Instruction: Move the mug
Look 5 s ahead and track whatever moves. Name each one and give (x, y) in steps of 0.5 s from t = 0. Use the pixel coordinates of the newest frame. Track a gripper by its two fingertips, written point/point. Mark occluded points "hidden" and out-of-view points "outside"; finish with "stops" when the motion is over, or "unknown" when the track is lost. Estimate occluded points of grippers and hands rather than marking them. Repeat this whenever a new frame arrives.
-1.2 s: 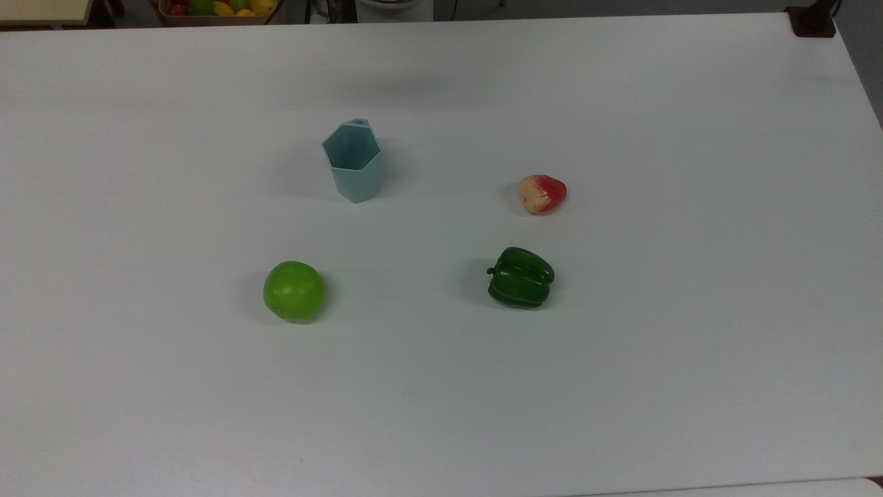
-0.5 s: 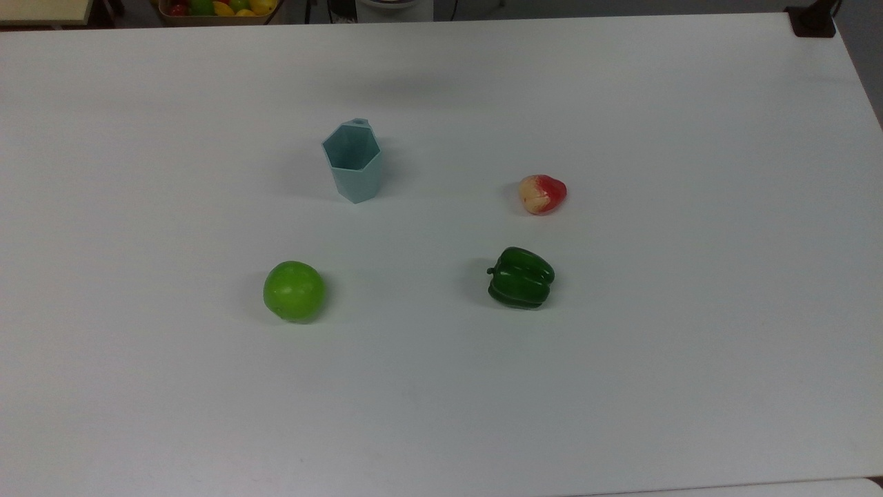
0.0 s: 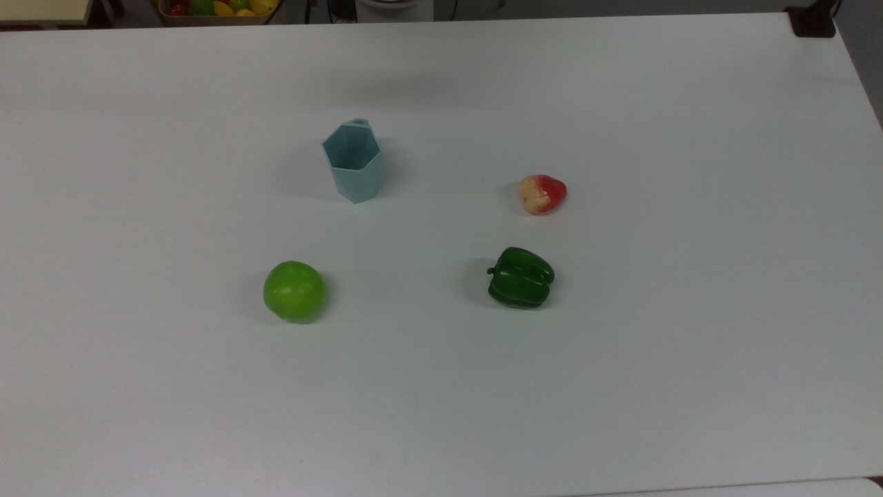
gripper: outside/(312, 3) (242, 9)/(312, 11) (243, 16)/(312, 19) (251, 24)/(318, 25) (296, 73)/(362, 71) (330, 80)/(391, 78) (308, 77)/(367, 79) (315, 102)/(369, 104) (329, 123)/(380, 125) (345, 143)/(379, 145) (351, 149)/(374, 151)

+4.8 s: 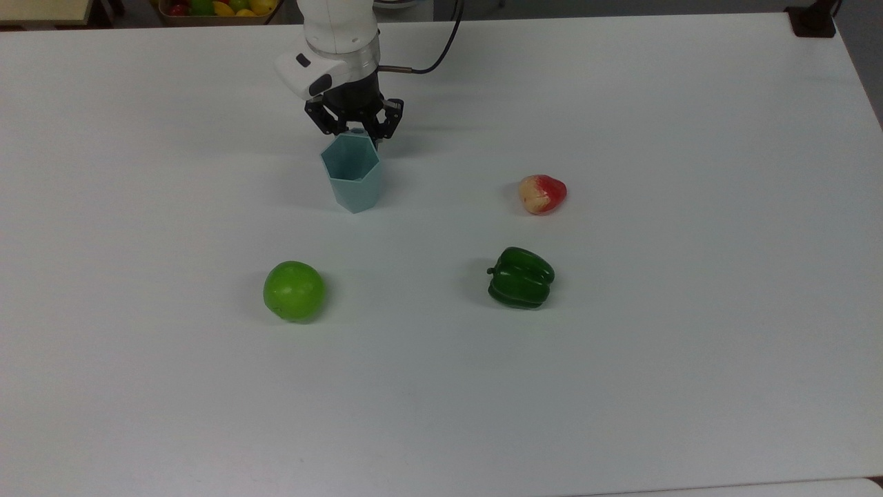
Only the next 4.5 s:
light blue hexagonal mug: (353, 171) (352, 178) (347, 175) (311, 144) (227, 139) (182, 149) (181, 183) (175, 218) (174, 224) (174, 225)
gripper: (350, 148)/(375, 150) (355, 150)/(369, 151) (352, 149)/(366, 150) (323, 116)/(338, 119) (246, 113)/(260, 117) (207, 117)/(221, 122) (211, 160)/(223, 166) (206, 195)/(217, 201) (199, 189)/(226, 206) (198, 168)/(247, 195)

